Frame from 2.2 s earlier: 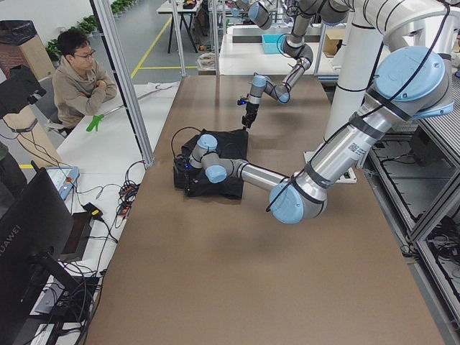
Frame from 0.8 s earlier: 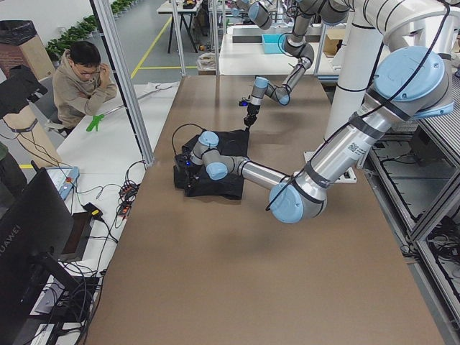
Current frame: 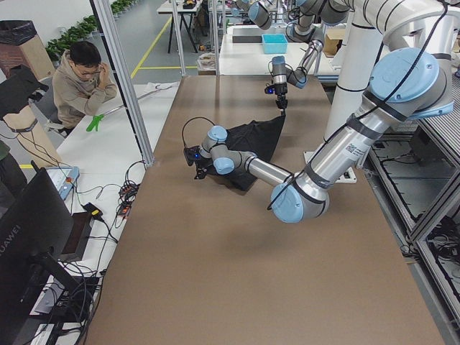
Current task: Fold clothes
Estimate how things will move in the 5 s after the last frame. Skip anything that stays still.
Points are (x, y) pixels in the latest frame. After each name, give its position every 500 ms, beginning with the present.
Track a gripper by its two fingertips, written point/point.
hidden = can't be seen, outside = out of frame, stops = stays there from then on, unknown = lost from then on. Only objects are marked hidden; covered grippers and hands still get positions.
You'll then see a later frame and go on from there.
black t-shirt: (241, 152) (250, 152) (253, 152) (253, 152) (253, 152) (253, 152) (253, 152) (247, 155) (241, 158) (235, 161) (229, 161)
left gripper: (195, 179)/(198, 178) (214, 180)/(220, 180) (229, 184)/(236, 185) (241, 189)/(247, 191) (250, 194)/(255, 195) (248, 194)/(252, 195) (246, 193)/(249, 194) (222, 186)/(225, 187) (198, 178)/(201, 179) (183, 173)/(186, 173) (181, 170)/(185, 168)
right gripper: (282, 114)/(285, 114) (295, 123)/(300, 122) (298, 127)/(304, 126) (293, 127)/(300, 127) (289, 127)/(296, 127) (289, 127)/(296, 127) (289, 127)/(296, 127) (282, 127)/(289, 127) (275, 127)/(282, 127) (268, 129)/(275, 129) (261, 134)/(267, 135)

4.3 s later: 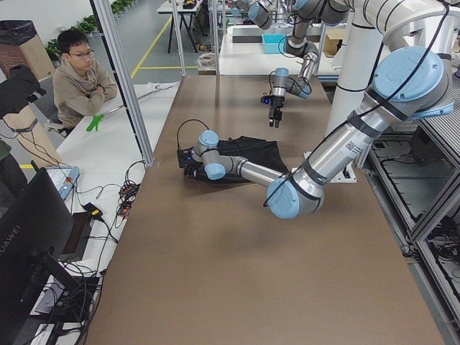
black t-shirt: (237, 160) (231, 161) (226, 161) (224, 162) (224, 162) (224, 162) (224, 162) (224, 161) (224, 160) (234, 156) (238, 155)
left gripper: (184, 174)/(187, 175) (182, 171)/(186, 170) (180, 168)/(184, 166) (181, 167)/(185, 164) (183, 166)/(187, 163) (184, 167)/(188, 164) (184, 169)/(188, 167) (185, 171)/(188, 169) (186, 173)/(188, 171) stops
right gripper: (271, 127)/(277, 127) (264, 132)/(270, 133) (257, 137)/(262, 139) (259, 143)/(265, 144) (267, 149)/(273, 148) (271, 151)/(276, 151) (271, 149)/(273, 149) (269, 144)/(272, 144) (267, 139)/(270, 139) (274, 136)/(277, 136) (274, 136)/(277, 135)

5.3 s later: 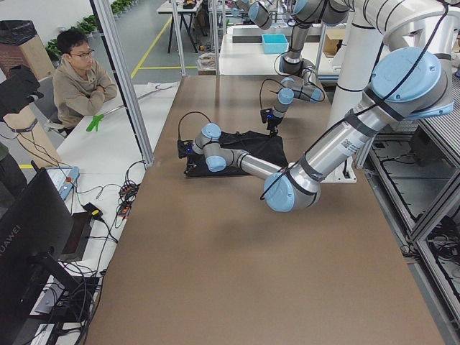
right gripper: (271, 136)/(275, 135) (257, 136)/(262, 135) (243, 135)/(248, 136) (232, 135)/(238, 135) (228, 134)/(234, 134) (232, 132)/(237, 133) (244, 131)/(249, 132) (253, 131)/(258, 132) (259, 131)/(264, 132) (260, 132)/(265, 133) (262, 133)/(265, 133)

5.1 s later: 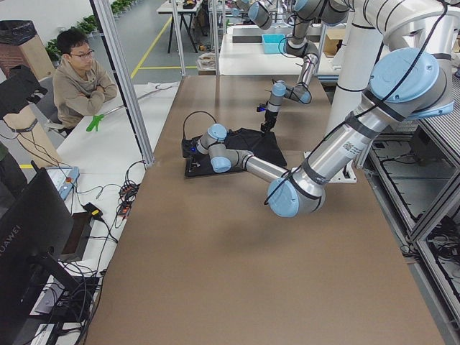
left gripper: (188, 172)/(193, 171) (201, 174)/(207, 174) (214, 176)/(220, 177) (228, 177)/(234, 179) (261, 177)/(268, 180) (290, 177)/(296, 180) (290, 178)/(296, 181) (288, 178)/(293, 182) (285, 179)/(290, 182) (283, 179)/(287, 182) (283, 176)/(285, 178)
right gripper: (262, 134)/(265, 134) (266, 135)/(268, 135) (269, 136)/(272, 136) (272, 136)/(275, 136) stops

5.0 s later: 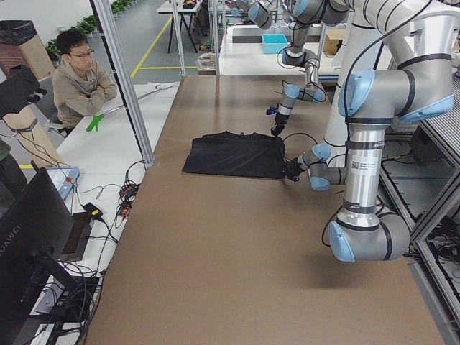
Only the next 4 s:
black t-shirt: (236, 155) (236, 153) (228, 152) (220, 151) (215, 152) stops
left gripper: (282, 176)/(285, 178) (280, 166)/(282, 168) (249, 157)/(252, 158) (220, 149)/(223, 150) (198, 154)/(201, 154) (190, 159)/(194, 158) (183, 164)/(188, 163) (171, 189)/(174, 186) (157, 225)/(155, 221)
right gripper: (273, 137)/(276, 137) (274, 129)/(277, 129) (251, 121)/(254, 121) (229, 115)/(232, 115) (214, 118)/(217, 118) (205, 119)/(208, 120) (196, 120)/(201, 121) (195, 110)/(200, 109) (201, 91)/(206, 89)

